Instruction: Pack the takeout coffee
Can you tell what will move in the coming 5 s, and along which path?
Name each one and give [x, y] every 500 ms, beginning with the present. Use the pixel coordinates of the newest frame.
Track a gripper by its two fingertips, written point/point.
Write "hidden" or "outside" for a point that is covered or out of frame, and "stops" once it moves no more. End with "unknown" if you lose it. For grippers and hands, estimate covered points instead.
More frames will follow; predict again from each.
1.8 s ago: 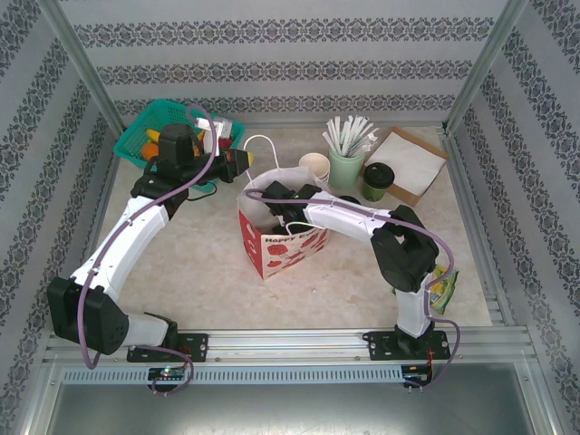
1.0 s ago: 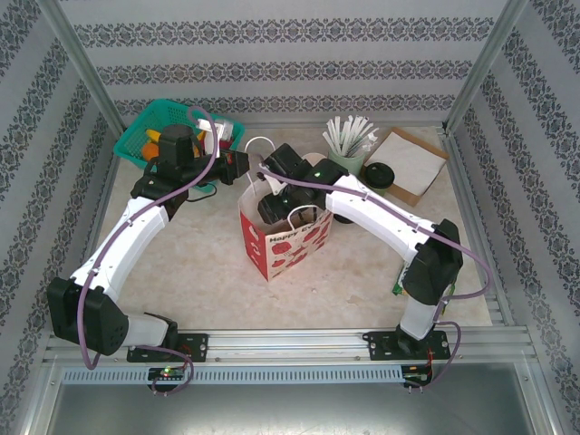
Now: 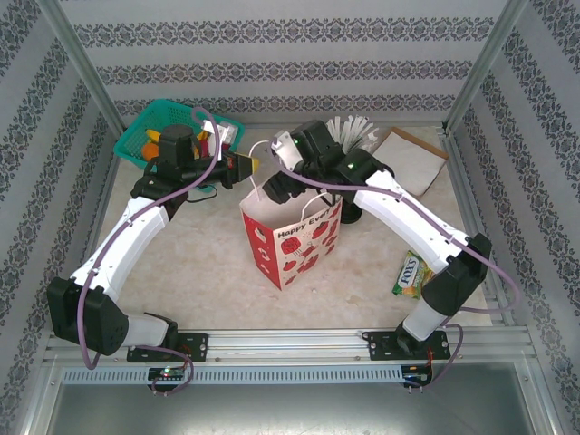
red and white paper bag: [289, 230] [290, 228] [294, 227] [286, 222] [280, 218] [273, 214] [267, 209] [267, 198] [275, 196] stops
brown cardboard cup carrier: hidden hidden [294, 232] hidden hidden hidden hidden [270, 211] [274, 207] stops
robot's left gripper: [258, 162]/[258, 162] [260, 163]/[261, 163] [262, 167]/[262, 167] [266, 164]/[266, 164] [267, 165]/[267, 165] [266, 162]/[266, 162] [217, 133]/[246, 140] [142, 155]/[176, 137] [158, 173]/[189, 156] [178, 185]/[209, 169] [207, 202]/[235, 187]
robot's right gripper: [270, 186]/[292, 166] [285, 182]/[309, 161] [302, 172]/[325, 153] [293, 184]/[306, 160] [287, 183]/[290, 162] [287, 175]/[287, 175] [289, 176]/[289, 176] [290, 172]/[290, 172] [293, 181]/[293, 181] [300, 180]/[301, 180] [300, 182]/[301, 182]

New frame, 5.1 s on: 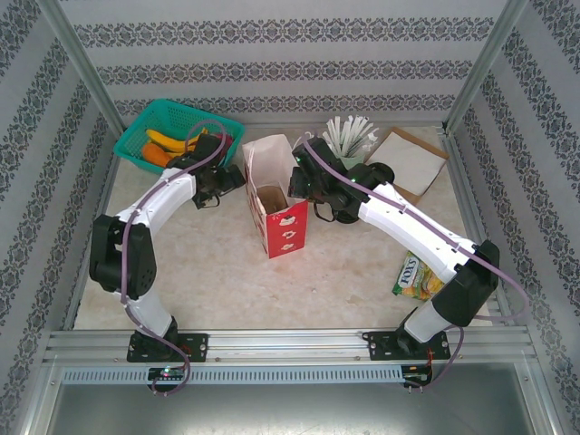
green coffee cup with black lid: [376, 182] [376, 182] hidden hidden [376, 182] [376, 182] [376, 182] [376, 189] [375, 199] [374, 210] [361, 220]
robot's left gripper: [210, 198]/[237, 184] [215, 193]/[242, 178] [213, 191]/[240, 176] [197, 185]/[224, 166] [188, 186]/[215, 166] [185, 185]/[212, 166] [184, 184]/[212, 164] [185, 184]/[213, 165] [189, 184]/[217, 167] stops
robot's right gripper: [300, 182]/[300, 182] [294, 182]/[307, 183] [302, 174]/[339, 171] [370, 181]/[406, 188] [370, 184]/[400, 190] [368, 177]/[396, 180] [365, 177]/[392, 179] [366, 174]/[390, 176] [372, 180]/[394, 184] [374, 201]/[395, 209] [348, 212]/[368, 218]

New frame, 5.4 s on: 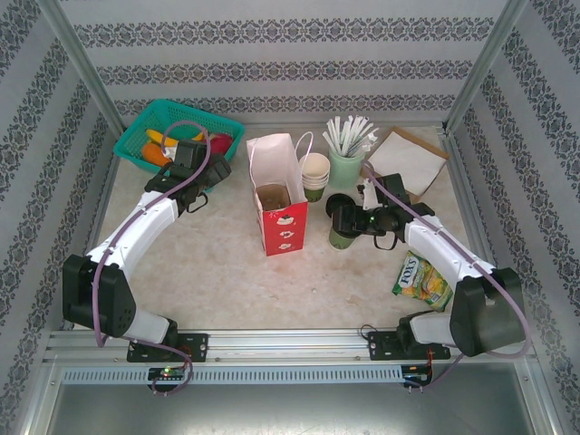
green coffee cup with black lid: [344, 228] [347, 234] [348, 235] [348, 235] [348, 235] [348, 235] [351, 236] [353, 237] [357, 235] [361, 233] [364, 236]
robot's left gripper: [192, 182]/[220, 166] [192, 182]/[220, 165] [193, 180]/[221, 163] [191, 182]/[220, 165] [191, 183]/[220, 166] [193, 182]/[222, 166] [195, 181]/[224, 166] [201, 162]/[231, 150] [220, 127]/[251, 129] [250, 128]/[269, 137] [262, 140]/[267, 144]
robot's right gripper: [335, 222]/[358, 225] [336, 230]/[364, 234] [336, 225]/[367, 229] [335, 234]/[367, 235] [333, 232]/[366, 232] [333, 234]/[366, 234] [336, 236]/[367, 236] [340, 241]/[369, 239] [344, 238]/[373, 236] [347, 237]/[376, 234] [351, 241]/[380, 238]

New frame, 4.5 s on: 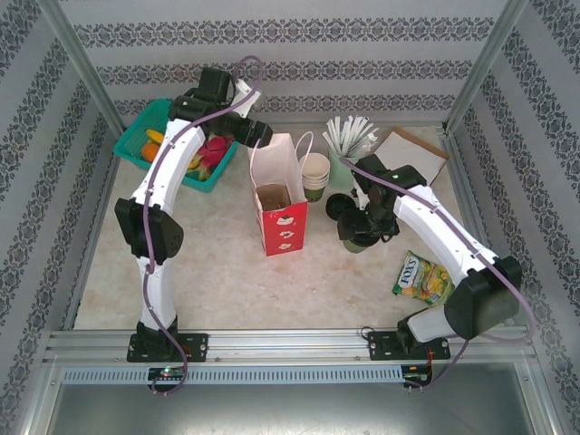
red and white paper bag: [278, 195] [278, 195] [279, 200] [272, 201] [273, 205] [275, 204] [275, 204] [280, 206] stops
green coffee cup with black lid: [361, 233] [364, 236] [366, 233] [364, 204] [315, 187] [281, 188] [274, 197] [283, 199] [285, 204] [285, 208] [286, 211]
brown cardboard cup carrier: [275, 206] [275, 206] [277, 211] [271, 217] hidden [275, 218] [276, 218] [281, 220] stops
robot's left gripper: [251, 128]/[269, 138] [262, 140]/[267, 144] [256, 152]/[257, 152] [249, 154]/[249, 154] [250, 163]/[250, 163] [251, 161]/[252, 161] [252, 159]/[252, 159] [253, 164]/[253, 164] stops
robot's right gripper: [347, 237]/[377, 234] [351, 241]/[380, 238] [354, 239]/[384, 235] [352, 212]/[383, 206] [307, 193]/[335, 182] [267, 196]/[294, 184] [264, 206]/[290, 196] [271, 204]/[298, 195] [275, 209]/[303, 198] [273, 214]/[299, 200] [276, 216]/[302, 201]

